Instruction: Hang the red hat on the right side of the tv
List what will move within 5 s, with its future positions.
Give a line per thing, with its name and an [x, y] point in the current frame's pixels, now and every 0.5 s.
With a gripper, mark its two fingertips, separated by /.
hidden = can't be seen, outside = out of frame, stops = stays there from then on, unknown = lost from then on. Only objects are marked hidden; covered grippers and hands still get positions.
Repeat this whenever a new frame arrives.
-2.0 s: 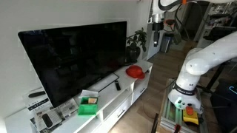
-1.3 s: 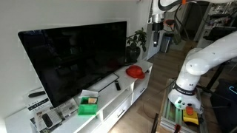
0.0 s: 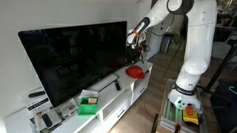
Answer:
red hat: [135, 72] [135, 72] [135, 72] [135, 72] [135, 72] [135, 72] [136, 72] [138, 71] [141, 64] [141, 59] [141, 56]
gripper: [138, 61]/[134, 64] [138, 61]/[134, 64] [136, 63]/[132, 67] [135, 65]/[132, 70] [134, 66]/[131, 71] [134, 68]/[132, 71] [134, 69]/[133, 70] [137, 67]/[136, 67] [140, 59]/[140, 59] [141, 54]/[140, 55] [141, 51]/[140, 51]

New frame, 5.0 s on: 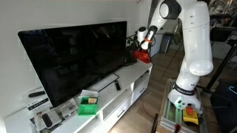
red hat: [141, 56] [140, 49] [138, 43] [137, 40] [137, 38] [136, 35] [135, 28] [131, 24] [130, 23] [129, 24] [126, 25]
gripper: [141, 51]/[140, 51] [140, 43]/[140, 43] [138, 38]/[137, 38] [137, 33]/[137, 33] [137, 34]/[136, 34] [136, 31]/[136, 31] [137, 24]/[136, 24] [134, 19]/[134, 19] [133, 19]/[132, 19] [132, 20]/[132, 20] [129, 20]/[129, 20]

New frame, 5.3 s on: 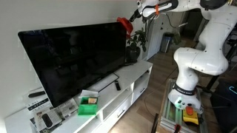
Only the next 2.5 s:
gripper: [128, 21]/[128, 22] [128, 22]/[127, 23] [129, 23]/[128, 26] [133, 22]/[131, 26] [136, 22]/[134, 26] [139, 22]/[136, 25]

